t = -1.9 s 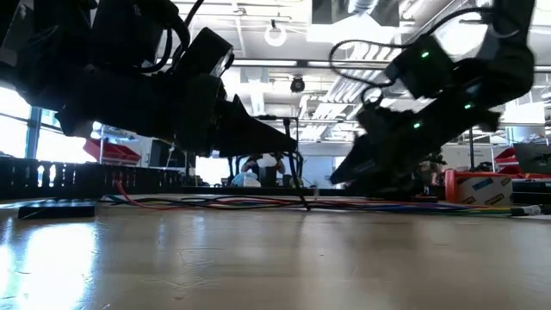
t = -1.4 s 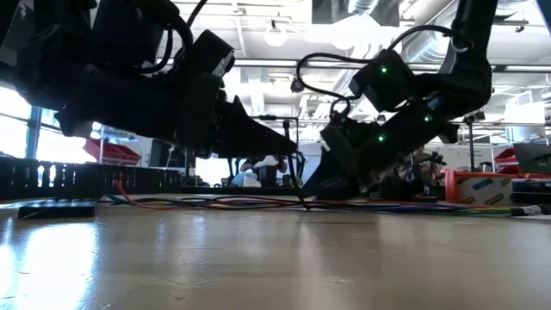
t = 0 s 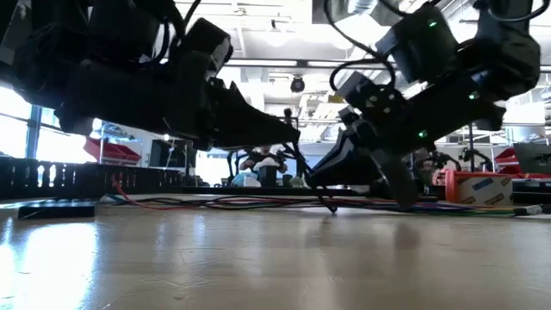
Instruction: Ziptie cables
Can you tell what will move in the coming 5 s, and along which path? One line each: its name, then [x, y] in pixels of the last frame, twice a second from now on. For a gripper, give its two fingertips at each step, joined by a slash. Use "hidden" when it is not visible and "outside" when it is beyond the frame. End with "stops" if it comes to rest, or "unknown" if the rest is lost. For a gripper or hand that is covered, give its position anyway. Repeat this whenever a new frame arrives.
black zip tie: [306, 167] [307, 162] [309, 156] [310, 154] [310, 155] [310, 153] [309, 151] stops
robot's left gripper: [298, 133]/[298, 133] [291, 127]/[291, 127] [297, 115]/[297, 115] [298, 114]/[298, 114] [297, 118]/[297, 118] [297, 116]/[297, 116] [299, 111]/[299, 111] [300, 116]/[300, 116] [302, 132]/[302, 132] [303, 130]/[303, 130] [304, 137]/[304, 137]
robot's right gripper: [306, 181]/[306, 181] [323, 178]/[323, 178] [307, 162]/[307, 162] [304, 165]/[304, 165] [308, 169]/[308, 169] [309, 169]/[309, 169] [300, 163]/[300, 163] [297, 157]/[297, 157] [294, 148]/[294, 148] [288, 138]/[288, 138] [291, 139]/[291, 139]

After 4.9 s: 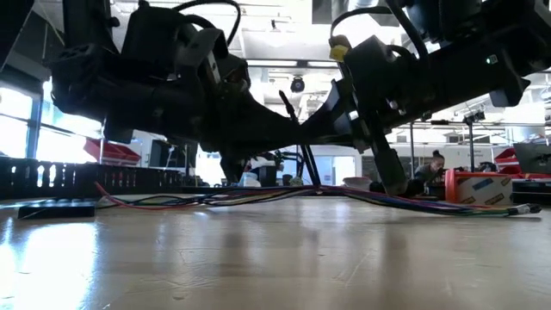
black zip tie: [305, 148] [305, 157] [306, 161] [306, 157] [310, 162] [328, 181] [347, 195] [351, 195] [352, 193] [358, 197] [366, 203]
robot's left gripper: [304, 135]/[304, 135] [300, 151]/[300, 151] [300, 151]/[300, 151] [300, 152]/[300, 152] [318, 133]/[318, 133] [367, 179]/[367, 179] [378, 187]/[378, 187] [376, 183]/[376, 183] [376, 177]/[383, 179] [326, 139]/[331, 140] [273, 190]/[269, 199]
robot's right gripper: [291, 139]/[291, 139] [292, 137]/[292, 137] [296, 151]/[296, 150] [340, 151]/[328, 134] [378, 138]/[367, 136] [397, 164]/[391, 160] [402, 171]/[407, 178] [397, 167]/[399, 174] [395, 169]/[395, 169] [396, 156]/[396, 156] [374, 100]/[374, 100]

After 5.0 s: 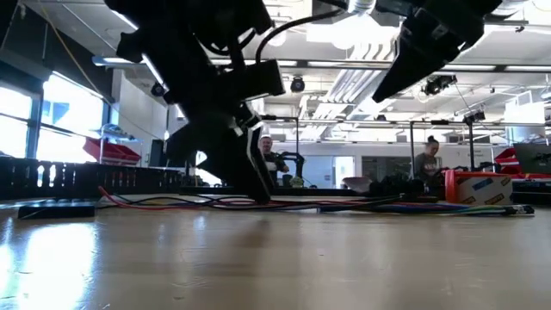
black zip tie: [366, 203] [366, 203] [368, 204] [354, 205] [346, 206] [346, 205] [346, 201] [346, 201] [346, 202] [345, 202] [347, 176]
multicolored cable bundle: [317, 206] [315, 207] [301, 207] [271, 207] [253, 208] [253, 208] [253, 208] [253, 208] [254, 208] [255, 207] [246, 204]
robot's left gripper: [273, 190]/[269, 199] [239, 232]/[238, 234] [233, 236]/[234, 236] [263, 149]/[264, 145] [333, 157]/[334, 152] [350, 211]/[351, 216] [359, 170]/[359, 170] [360, 169]/[361, 170] [346, 200]/[349, 209] [347, 207]/[347, 207] [340, 149]/[340, 149]
robot's right gripper: [374, 100]/[374, 100] [429, 171]/[429, 172] [468, 224]/[464, 223] [402, 179]/[400, 175] [427, 178]/[413, 177] [417, 158]/[408, 155] [401, 146]/[395, 144] [398, 156]/[394, 153] [398, 135]/[393, 133] [391, 126]/[388, 125] [398, 162]/[398, 163]

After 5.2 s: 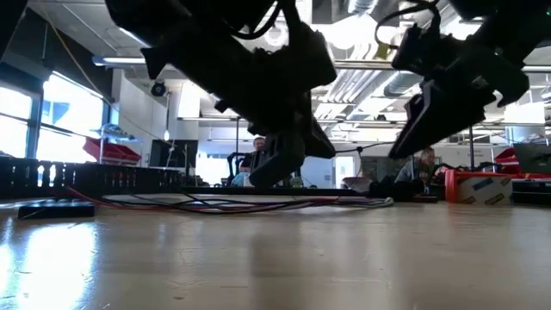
black zip tie: [347, 168] [337, 173] [340, 174] [344, 174] [347, 171] [369, 180] [391, 189] [412, 196] [431, 201] stops
robot's left gripper: [333, 152]/[333, 152] [325, 160]/[325, 160] [330, 154]/[330, 154] [358, 156]/[359, 162] [380, 136]/[383, 143] [383, 140]/[383, 141] [355, 174]/[355, 174] [336, 191]/[336, 191] stops
robot's right gripper: [396, 156]/[390, 157] [369, 140]/[367, 143] [361, 157]/[359, 158] [378, 160]/[378, 160] [381, 149]/[381, 149] [385, 144]/[385, 144] [417, 156]/[417, 156] outside outside [403, 165]/[399, 164] [391, 181]/[388, 179]

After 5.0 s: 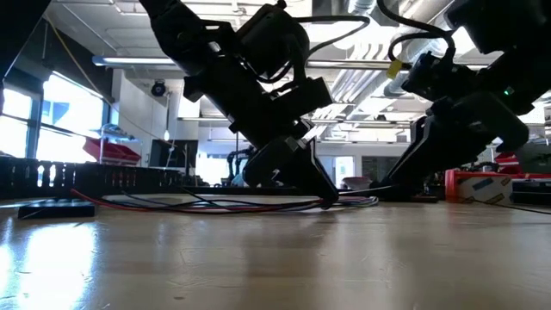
black zip tie: [435, 201] [435, 201] [435, 199] [434, 198] [427, 202] [426, 198] [409, 168] [416, 185] [427, 200] [432, 203] [434, 203]
robot's left gripper: [336, 195]/[336, 195] [337, 195]/[337, 195] [337, 195]/[337, 195] [332, 199]/[332, 199] stops
robot's right gripper: [391, 181]/[388, 179] [399, 190]/[390, 185] [392, 203]/[390, 201] [404, 207]/[404, 207] [479, 218]/[479, 218] [492, 202]/[492, 202] [422, 121]/[422, 121] [396, 145]/[382, 149] [349, 218]/[343, 210] [344, 212]/[343, 207] [340, 206]/[340, 204]

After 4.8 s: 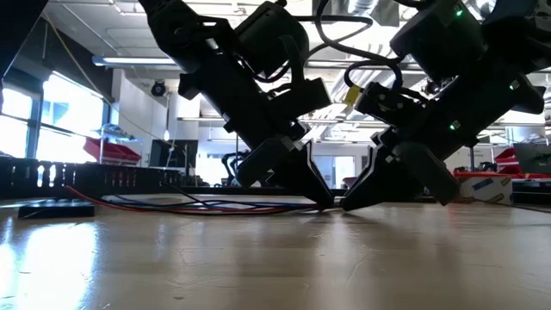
black zip tie: [434, 203] [434, 203] [421, 205] [412, 207] [428, 204] [434, 205] [434, 204] [428, 204] [409, 203] [428, 201] [432, 203]
robot's right gripper: [341, 206]/[341, 204] [335, 202]/[336, 198] [345, 208]/[345, 208] [379, 219]/[379, 219] [362, 199]/[362, 194] [349, 213]/[348, 203] [342, 218]/[342, 213] [344, 215]/[344, 215] [365, 207]/[365, 207] [348, 196]/[347, 192] [335, 205]/[335, 200]

